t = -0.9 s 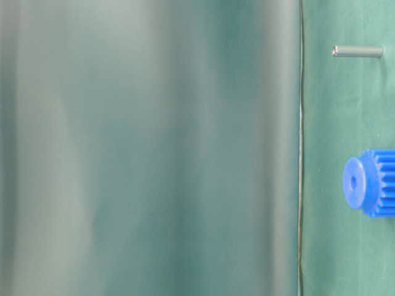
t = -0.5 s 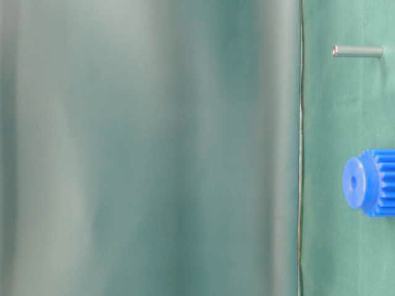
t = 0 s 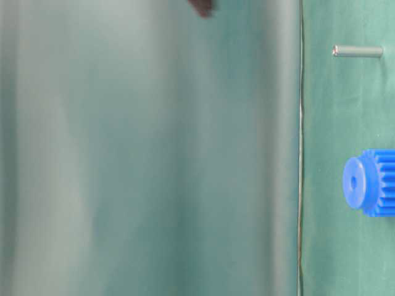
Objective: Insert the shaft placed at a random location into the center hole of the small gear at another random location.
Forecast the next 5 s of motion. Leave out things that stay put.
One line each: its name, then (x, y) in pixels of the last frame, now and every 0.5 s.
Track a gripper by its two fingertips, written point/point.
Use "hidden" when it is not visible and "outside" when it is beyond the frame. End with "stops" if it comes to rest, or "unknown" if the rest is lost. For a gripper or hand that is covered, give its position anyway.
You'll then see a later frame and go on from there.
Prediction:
silver metal shaft: (358, 51) (358, 51) (358, 51) (357, 52) (337, 53) (304, 53) (301, 68) (304, 109) (310, 154) (313, 182) (329, 186)
black robot gripper: (207, 16)/(202, 10) (286, 38)/(273, 34) (337, 56)/(321, 53) (336, 59)/(326, 57) (314, 62)/(309, 60) (282, 63)/(278, 61) (280, 78)/(275, 75) (281, 119)/(277, 116) (286, 165)/(282, 161) (288, 194)/(285, 189) (304, 198)/(300, 193)

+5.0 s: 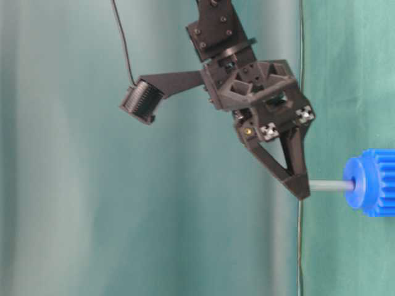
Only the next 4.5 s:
silver metal shaft: (329, 186) (329, 188) (321, 182) (321, 183) (346, 183) (361, 183) (370, 183) hidden (370, 183) (370, 183)
black robot gripper: (304, 198)/(300, 193) (304, 203)/(300, 199) (297, 195)/(292, 191) (296, 196)/(292, 191) (323, 196)/(318, 191) (340, 197)/(335, 192) (351, 198)/(343, 192) (347, 202)/(332, 190) (329, 192)/(311, 177) (316, 176)/(299, 164)

